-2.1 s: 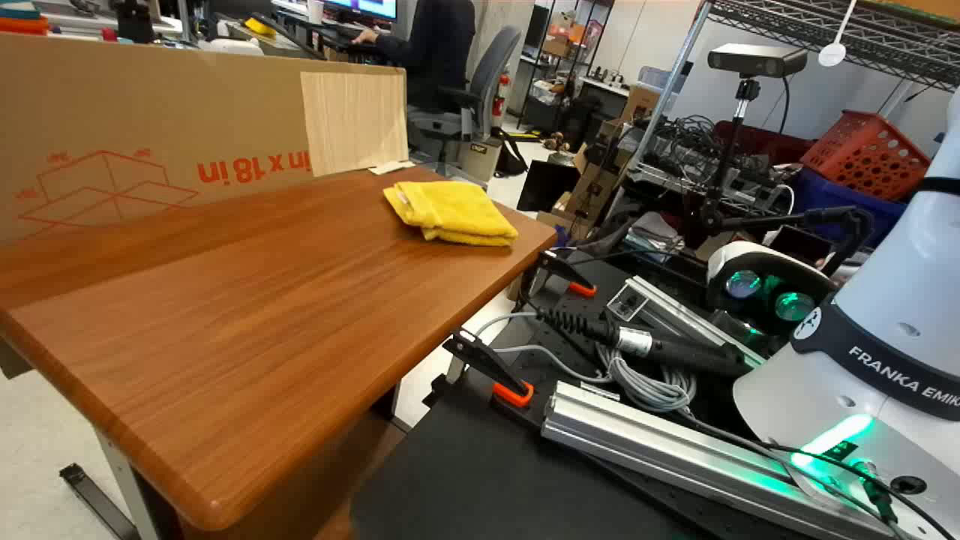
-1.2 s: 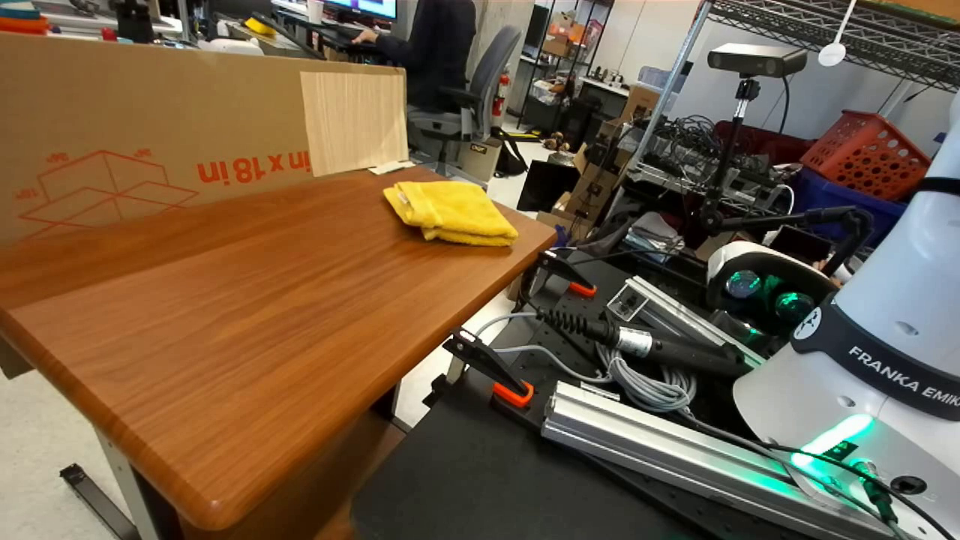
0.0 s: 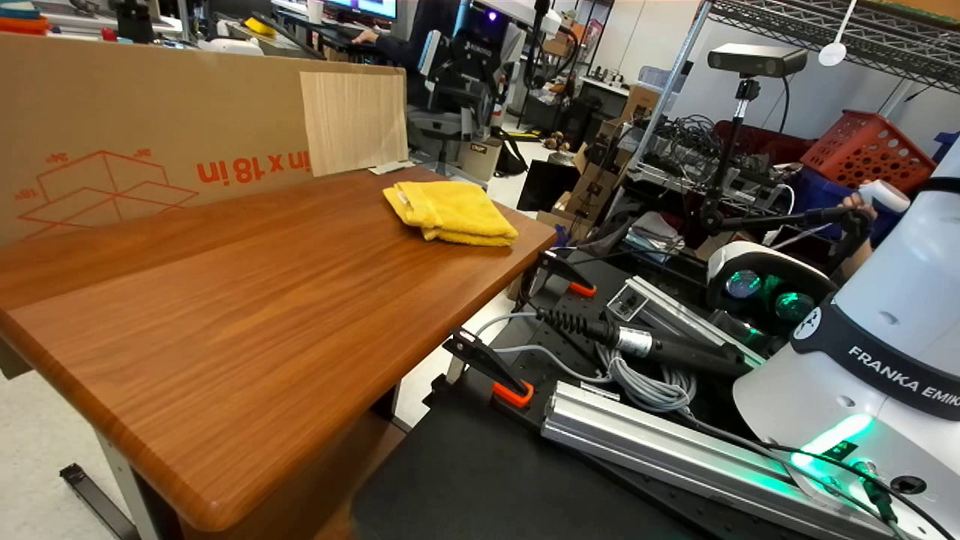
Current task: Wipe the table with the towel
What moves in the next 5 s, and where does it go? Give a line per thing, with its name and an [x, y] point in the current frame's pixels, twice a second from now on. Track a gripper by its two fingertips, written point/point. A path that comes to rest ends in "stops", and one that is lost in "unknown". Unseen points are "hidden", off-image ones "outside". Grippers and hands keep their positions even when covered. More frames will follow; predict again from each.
yellow towel: [451, 213] [452, 213] [454, 214] [456, 213] [453, 221] [449, 232] [442, 246] [430, 253] [370, 265] [299, 293] [253, 295]
gripper: [484, 124]/[435, 110] [471, 145]/[419, 133] [464, 217]/[413, 217] [466, 219]/[415, 221] [458, 211]/[409, 223] [442, 224]/[395, 245] [440, 250]/[400, 282] [438, 255]/[393, 279] [379, 265]/[318, 278] [315, 291]/[238, 313] [279, 292]/[188, 313]

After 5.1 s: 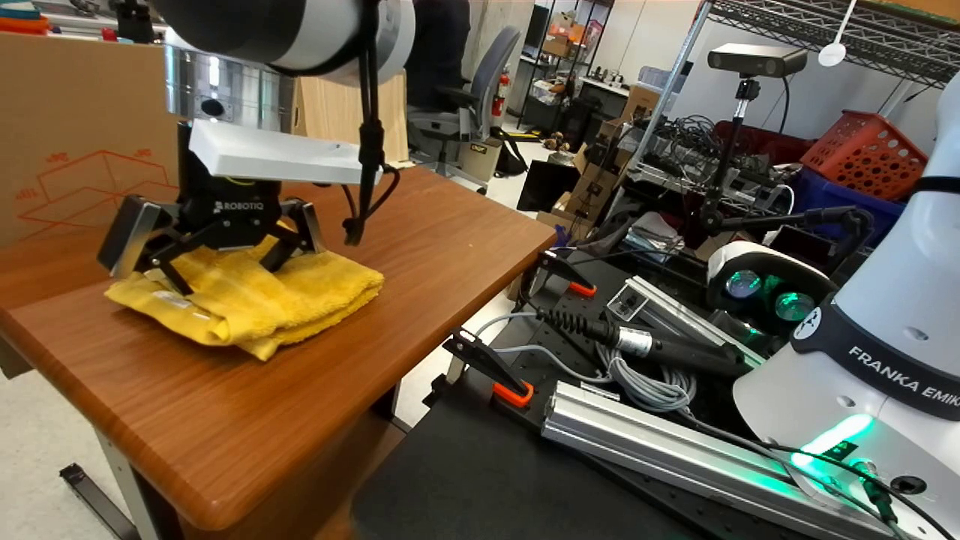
yellow towel: [247, 295] [262, 253] [329, 229] [400, 206] [427, 215] [451, 228] [474, 237] [479, 231] [413, 243] [324, 267] [259, 291]
gripper: [274, 290]/[181, 309] [284, 257]/[200, 259] [364, 231]/[302, 219] [414, 218]/[363, 200] [449, 233]/[397, 221] [462, 249]/[410, 249] [481, 245]/[429, 244] [493, 240]/[443, 236] [433, 247]/[375, 246] [331, 270]/[253, 280] [270, 293]/[174, 313]

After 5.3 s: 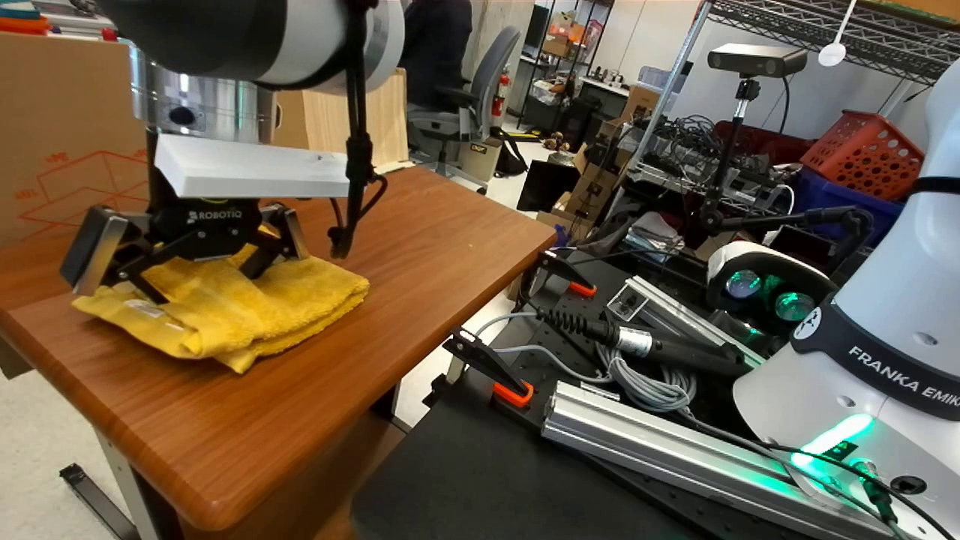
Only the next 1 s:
yellow towel: [225, 305] [208, 302] [206, 294]
gripper: [255, 298]/[155, 321] [236, 288]/[134, 311] [222, 230]/[105, 237]

